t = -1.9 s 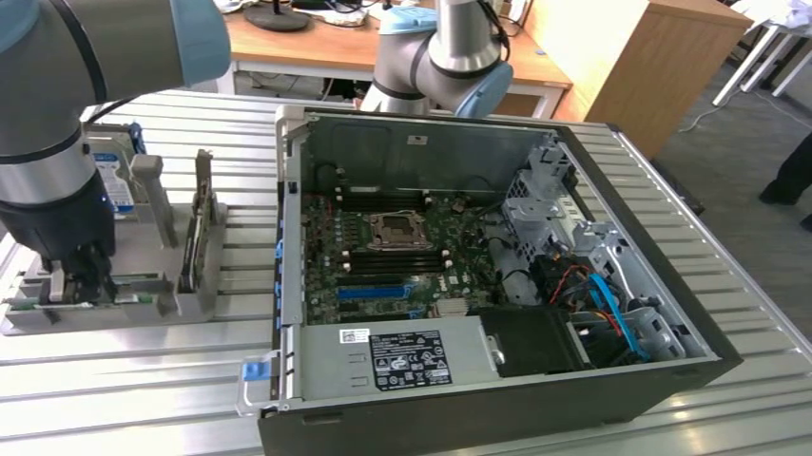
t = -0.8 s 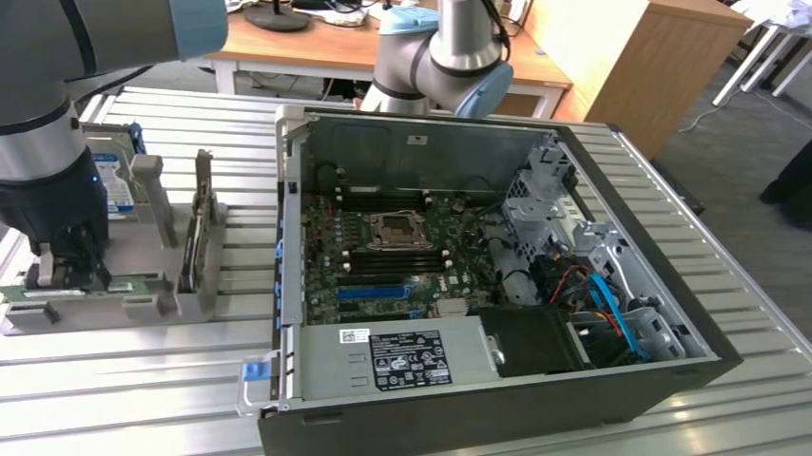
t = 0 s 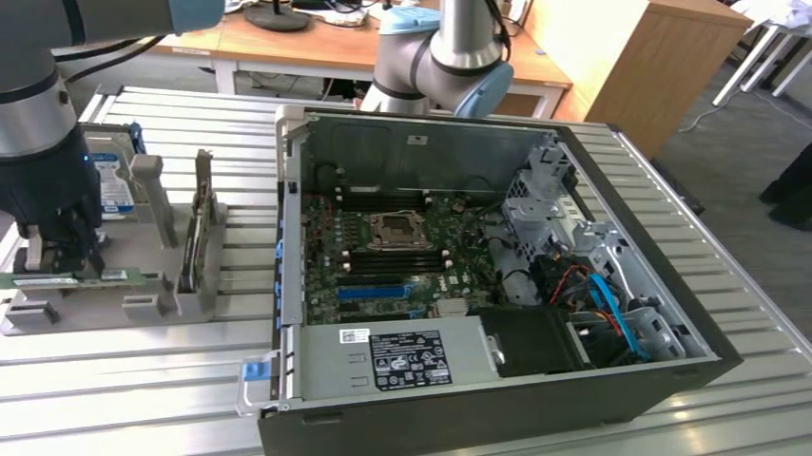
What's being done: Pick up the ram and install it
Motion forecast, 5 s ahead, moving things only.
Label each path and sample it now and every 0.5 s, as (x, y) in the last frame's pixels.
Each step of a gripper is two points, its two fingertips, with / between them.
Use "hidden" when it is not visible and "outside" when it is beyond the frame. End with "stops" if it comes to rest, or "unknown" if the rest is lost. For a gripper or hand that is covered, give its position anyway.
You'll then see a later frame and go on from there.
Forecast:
green RAM stick: (63, 280) (58, 273) (53, 265) (49, 258) (44, 251) (39, 243) (34, 235) (29, 227) (24, 219) (20, 212) (16, 205)
black robot gripper: (88, 279)/(90, 274) (83, 271)/(86, 266) (78, 264)/(81, 259) (74, 257)/(76, 252) (69, 249)/(72, 244) (65, 241)/(67, 236) (60, 233)/(62, 228) (55, 225)/(57, 220) (49, 218)/(52, 213) (45, 210)/(48, 205) (41, 203)/(44, 198)

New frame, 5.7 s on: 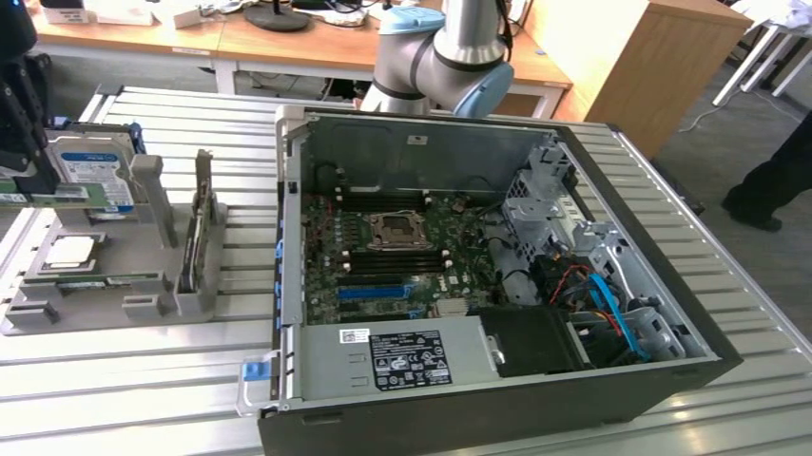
green RAM stick: (10, 195) (8, 189) (5, 183) (4, 181) (9, 181) (20, 181) (35, 181) (50, 181) (63, 181) (77, 182) (90, 182)
black robot gripper: (35, 193)/(38, 187) (32, 187)/(35, 182) (29, 181)/(32, 176) (28, 179)/(30, 174) (33, 179)/(36, 174) (43, 179)/(46, 174) (57, 179)/(60, 174) (72, 179)/(75, 174) (86, 180)/(89, 175) (102, 180)/(104, 175) (117, 180)/(120, 175)

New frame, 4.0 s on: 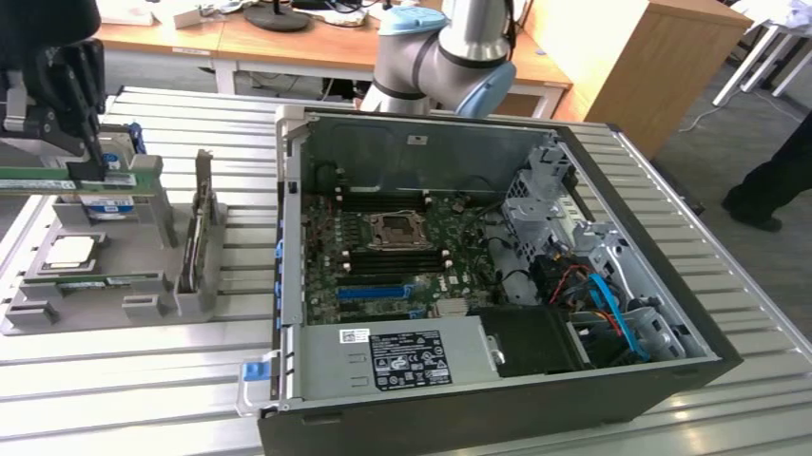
green RAM stick: (63, 181) (77, 182) (90, 182) (104, 182) (118, 183) (133, 184) (148, 184) (164, 184) (179, 185) (195, 185) (212, 186)
black robot gripper: (86, 180)/(89, 175) (102, 180)/(104, 175) (117, 180)/(120, 175) (133, 181)/(135, 176) (147, 181)/(150, 176) (162, 181)/(164, 176) (177, 182)/(179, 177) (192, 183)/(194, 178) (207, 183)/(210, 178) (223, 184)/(225, 179) (240, 184)/(242, 179)

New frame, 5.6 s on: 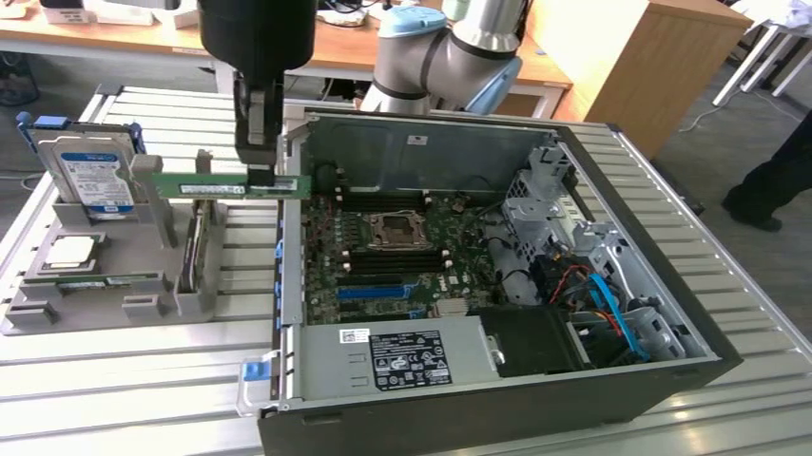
green RAM stick: (232, 186) (248, 186) (266, 187) (285, 188) (305, 189) (319, 189) (335, 189) (351, 190) (366, 190) (381, 191) (396, 192)
black robot gripper: (260, 185)/(261, 180) (277, 185)/(278, 180) (296, 186)/(297, 181) (314, 186)/(315, 181) (333, 186)/(333, 181) (347, 187)/(347, 182) (365, 188)/(365, 183) (381, 188)/(381, 183) (396, 189)/(396, 184) (410, 190)/(410, 185) (424, 190)/(424, 185)

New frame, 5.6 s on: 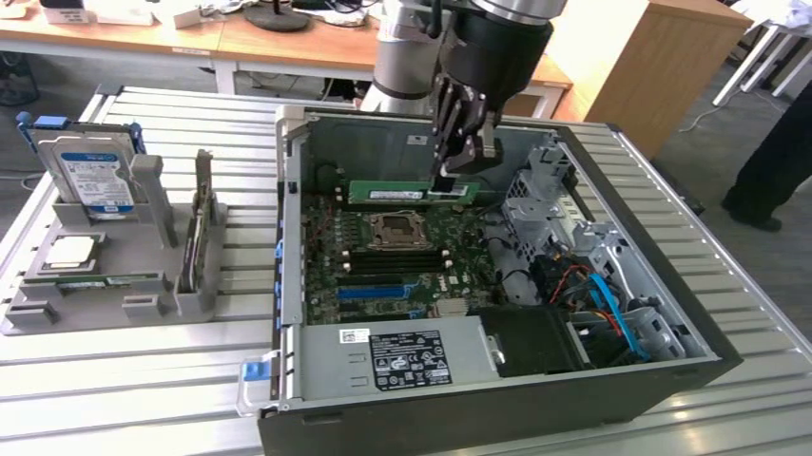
green RAM stick: (414, 193) (429, 193) (439, 194) (444, 193) (443, 191) (441, 184) (439, 179) stops
black robot gripper: (441, 191)/(441, 186) (458, 192)/(458, 187) (468, 193)/(468, 187) (473, 192)/(473, 187) (472, 190)/(472, 185) (468, 183)/(468, 178) (465, 177)/(465, 172) stops

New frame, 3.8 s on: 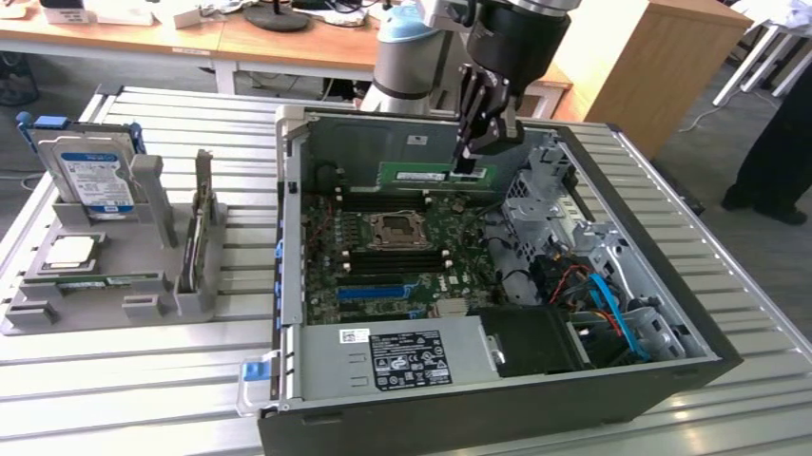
green RAM stick: (436, 176) (436, 176) (436, 176) (436, 177) (435, 182) (433, 187) (431, 193) (429, 198) (427, 203) (426, 208) (425, 213)
black robot gripper: (463, 174)/(463, 168) (463, 174)/(463, 168) (463, 174)/(463, 169) (462, 175)/(462, 170) (460, 179)/(460, 174) (458, 185)/(458, 180) (457, 191)/(457, 186) (455, 197)/(455, 191) (453, 202)/(453, 197) (450, 208)/(450, 203) (448, 212)/(448, 207)

